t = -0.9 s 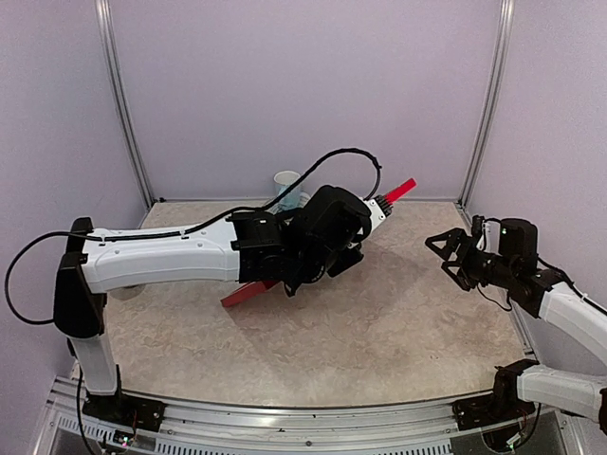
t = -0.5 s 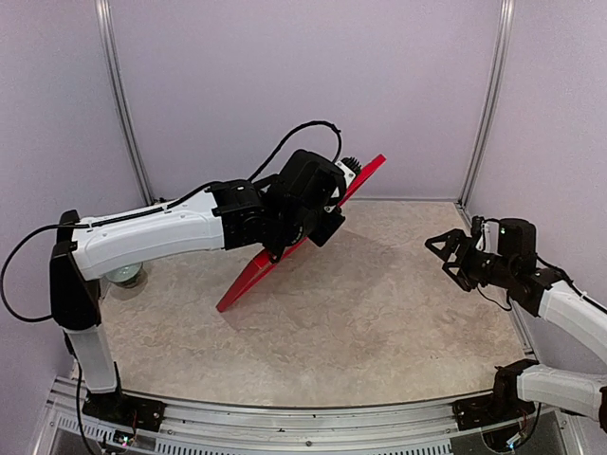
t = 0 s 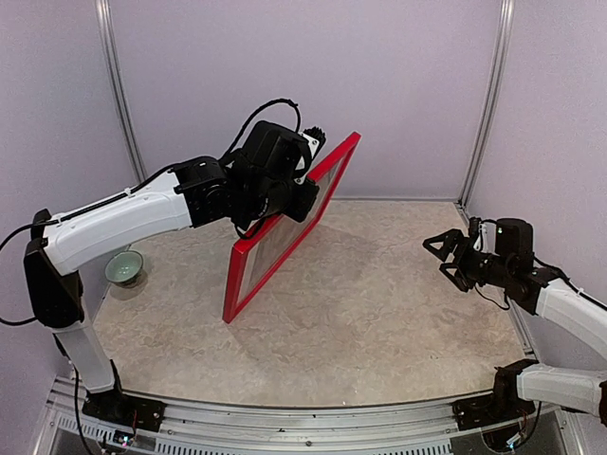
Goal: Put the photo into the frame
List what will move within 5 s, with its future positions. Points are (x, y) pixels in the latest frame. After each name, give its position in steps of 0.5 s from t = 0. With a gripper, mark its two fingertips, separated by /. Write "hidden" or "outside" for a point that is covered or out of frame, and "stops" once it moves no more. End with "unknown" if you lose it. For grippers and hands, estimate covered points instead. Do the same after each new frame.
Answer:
red picture frame with cat photo: (290, 228) (302, 228) (318, 231) (324, 243) (324, 250) (325, 257) (326, 264) (328, 270) (327, 277) (327, 282) (327, 288)
robot's left gripper: (300, 184)/(309, 189) (301, 177)/(310, 180) (301, 172)/(310, 173) (286, 189)/(295, 188) (276, 202)/(284, 199) (272, 209)/(280, 206) (271, 225)/(277, 221) (265, 237)/(271, 233) (259, 253)/(270, 246) (256, 265)/(270, 256) (256, 273)/(271, 264)
robot's right gripper: (425, 243)/(441, 266) (424, 245)/(440, 269) (424, 248)/(440, 271) (422, 249)/(438, 272) (412, 265)/(429, 288) (393, 280)/(410, 301) (374, 283)/(391, 304) (367, 280)/(382, 301) (366, 280)/(381, 302) (368, 281)/(383, 302) (370, 284)/(387, 304)

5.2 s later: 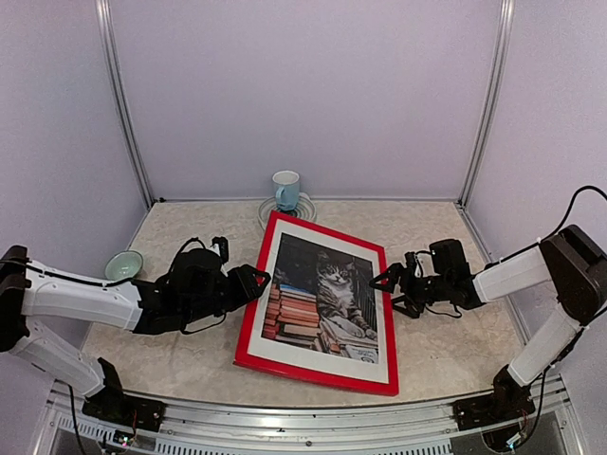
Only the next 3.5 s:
red picture frame with cat photo: (326, 291) (323, 302) (321, 311) (321, 311) (320, 309) (317, 300) stops
robot's left gripper: (253, 285)/(269, 276) (247, 297)/(266, 287) (237, 302)/(263, 291) (232, 308)/(262, 295) (249, 299)/(278, 285) (251, 286)/(279, 273) (222, 269)/(252, 256) (162, 227)/(194, 210)
robot's right gripper: (370, 284)/(388, 304) (370, 283)/(389, 303) (369, 278)/(389, 298) (369, 279)/(389, 298) (366, 278)/(386, 297) (361, 268)/(382, 285) (394, 248)/(426, 252) (437, 197)/(470, 192)

